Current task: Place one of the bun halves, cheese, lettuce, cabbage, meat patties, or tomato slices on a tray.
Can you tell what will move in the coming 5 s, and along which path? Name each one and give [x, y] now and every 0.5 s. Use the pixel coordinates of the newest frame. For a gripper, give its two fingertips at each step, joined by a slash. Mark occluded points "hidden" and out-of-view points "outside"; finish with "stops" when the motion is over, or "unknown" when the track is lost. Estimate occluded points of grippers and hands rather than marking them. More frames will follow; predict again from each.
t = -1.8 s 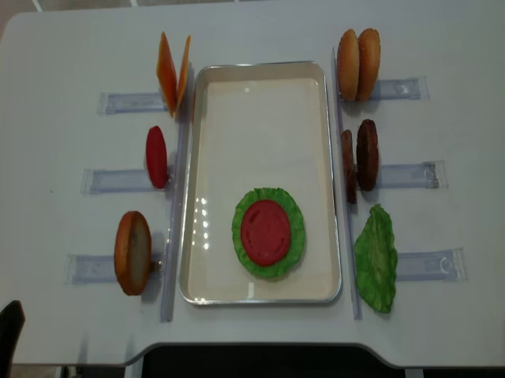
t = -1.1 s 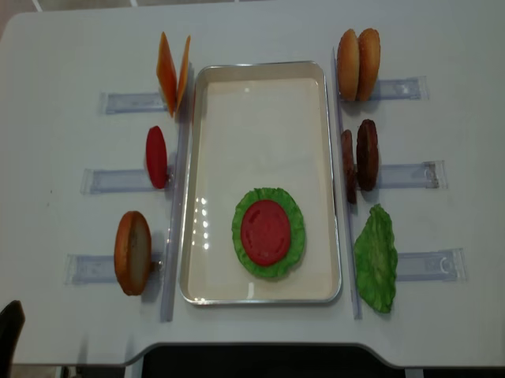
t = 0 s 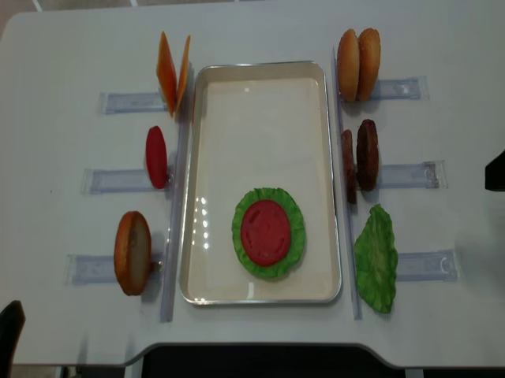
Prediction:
left gripper: [14, 302]/[21, 309] [14, 302]/[21, 309] [11, 302]/[18, 309] [4, 302]/[12, 309] outside outside outside outside outside outside outside
right gripper: [487, 187]/[503, 196] [470, 153]/[503, 160] [432, 135]/[490, 141] [372, 119]/[432, 126] [347, 132]/[408, 136] [322, 145]/[384, 146] [304, 155]/[366, 154] [308, 157]/[367, 155] [309, 160]/[366, 157] [310, 166]/[365, 161] [317, 169]/[363, 163]

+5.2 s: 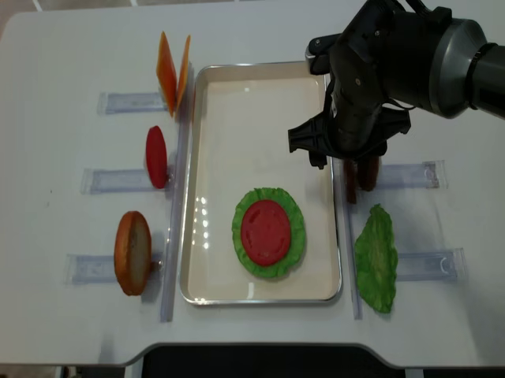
brown meat patty: [349, 166] [349, 166] [350, 166] [352, 166] [352, 154] [337, 160] [269, 196] [247, 211] [246, 216] [246, 220] [247, 224]
right gripper: [320, 169]/[362, 163] [332, 169]/[360, 165] [338, 168]/[358, 165] [344, 167]/[357, 165] [345, 152]/[358, 149] [331, 153]/[345, 154] [261, 183]/[274, 186] [239, 198]/[252, 202] [239, 204]/[252, 208] [239, 209]/[252, 213] [241, 213]/[253, 218]

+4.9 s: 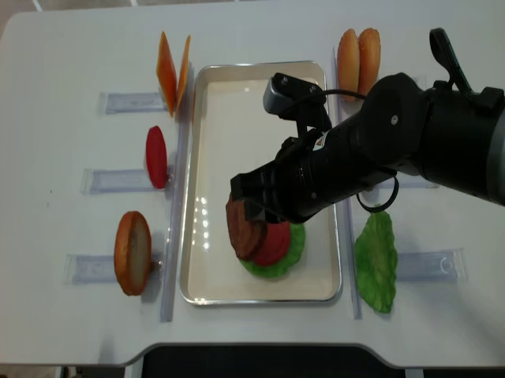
brown meat patty: [246, 224] [250, 226] [253, 227] [253, 227] [254, 227] [254, 227] [255, 226] [256, 228] [260, 231] [265, 229] [270, 226]
right gripper: [240, 213]/[252, 217] [244, 215]/[256, 220] [246, 216]/[259, 221] [247, 216]/[260, 221] [248, 216]/[260, 221] [248, 216]/[260, 220] [248, 215]/[261, 220] [249, 215]/[261, 222] [249, 211]/[263, 225] [255, 200]/[268, 225] [277, 178]/[291, 208]

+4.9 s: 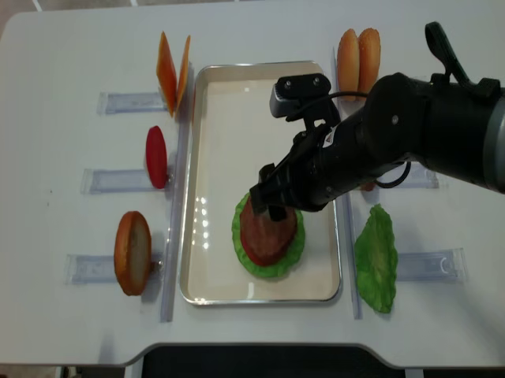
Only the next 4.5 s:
right gripper: [260, 187]/[274, 219] [328, 150]/[346, 173] [396, 114]/[419, 126] outside outside outside outside outside outside outside

